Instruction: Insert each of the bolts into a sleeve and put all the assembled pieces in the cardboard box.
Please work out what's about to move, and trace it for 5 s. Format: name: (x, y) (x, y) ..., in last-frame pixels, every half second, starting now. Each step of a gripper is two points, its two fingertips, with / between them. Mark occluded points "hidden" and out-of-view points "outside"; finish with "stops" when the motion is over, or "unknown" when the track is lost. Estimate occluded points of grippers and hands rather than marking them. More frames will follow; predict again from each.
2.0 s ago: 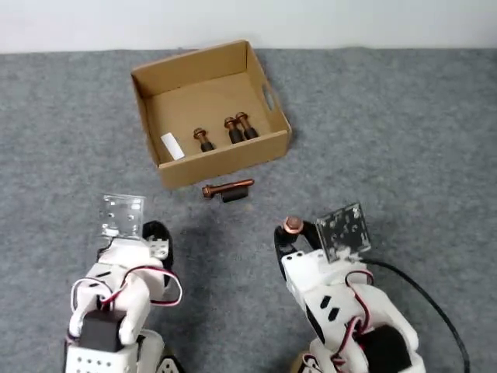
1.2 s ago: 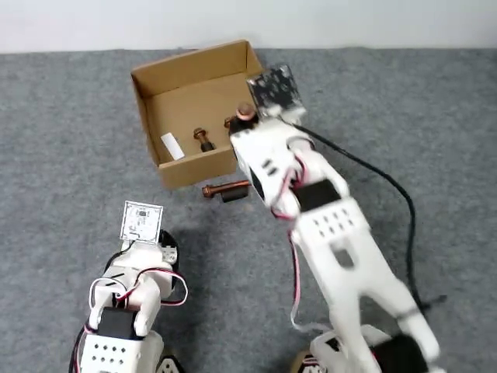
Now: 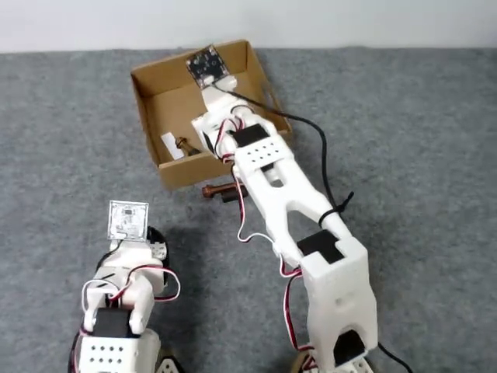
left gripper: (147, 229)/(152, 229) (146, 229)/(151, 229) (146, 229)/(151, 229) (146, 229)/(151, 229) (146, 229)/(151, 229) (146, 229)/(151, 229) (146, 229)/(151, 229) (146, 229)/(151, 229) (145, 226)/(151, 226) (148, 227)/(153, 227) (159, 228)/(164, 228)
right gripper: (211, 138)/(231, 131) (216, 149)/(236, 139) (227, 183)/(242, 169) (227, 203)/(241, 186) (225, 209)/(237, 188) (225, 213)/(234, 189) (226, 213)/(232, 192) (227, 209)/(233, 194) (231, 208)/(239, 194) (257, 204)/(271, 196) (332, 228)/(348, 225)

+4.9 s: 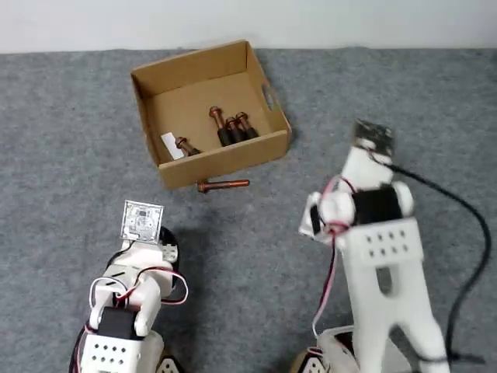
copper bolt: (223, 185) (223, 185) (223, 185) (223, 185) (223, 185) (223, 185) (222, 187) (217, 197) (209, 210) (206, 212) (216, 205)
left gripper: (158, 228)/(164, 228) (161, 226)/(167, 226) (166, 205)/(183, 206) (175, 185)/(199, 187) (192, 172)/(215, 175) (198, 180)/(221, 178) (200, 190)/(227, 182) (199, 200)/(224, 190) (200, 204)/(211, 200) (197, 205)/(210, 201) (208, 196)/(221, 193)
right gripper: (326, 220)/(342, 217) (351, 253)/(368, 254) (351, 246)/(369, 250) (352, 242)/(370, 247) (352, 242)/(370, 247) (352, 242)/(370, 247) (352, 242)/(370, 247) (352, 242)/(370, 247) (352, 242)/(370, 247) (350, 242)/(369, 247) (343, 242)/(362, 246)

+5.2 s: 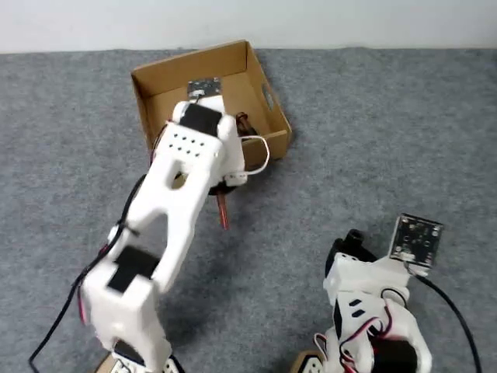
copper bolt: (221, 202) (211, 194) (218, 191) (235, 202) (241, 217) (244, 227) (243, 240) (250, 251) (265, 251) (290, 217) (276, 159)
black sleeve: (353, 241) (321, 245) (285, 253) (263, 258) (260, 260) (256, 261) (254, 263) (254, 265) (264, 259) (289, 225) (276, 166)
left gripper: (213, 191)/(227, 190) (200, 180)/(215, 179) (205, 179)/(221, 179) (221, 189)/(239, 189) (227, 203)/(246, 205) (231, 213)/(249, 218) (229, 231)/(247, 239) (230, 240)/(250, 265) (212, 235)/(225, 260) (169, 224)/(176, 224) (167, 229)/(174, 230)
right gripper: (339, 242)/(359, 246) (309, 248)/(329, 249) (274, 259)/(294, 254) (253, 266)/(272, 256) (250, 267)/(269, 254) (246, 268)/(264, 252) (245, 270)/(263, 252) (245, 271)/(263, 251) (255, 262)/(273, 244) (277, 221)/(299, 214) (261, 165)/(284, 160)

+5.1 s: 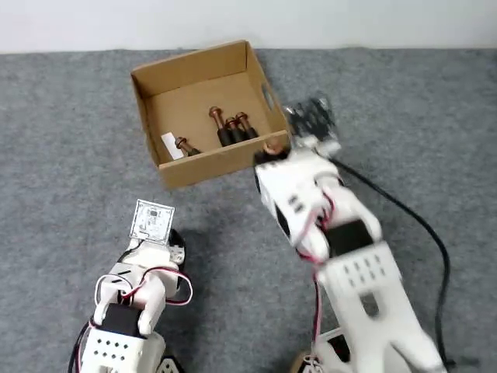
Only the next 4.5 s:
copper bolt: (274, 151) (252, 113) hidden hidden hidden (204, 136) stops
black sleeve: (274, 159) hidden hidden hidden hidden (211, 144) stops
right gripper: (259, 158)/(282, 153) (228, 123)/(246, 118) (207, 137)/(225, 130) (201, 147)/(220, 138) (204, 142)/(227, 134) (251, 150)/(275, 146) (305, 188)/(327, 188) (346, 241)/(362, 245) (340, 252)/(352, 254) (334, 267)/(342, 267)

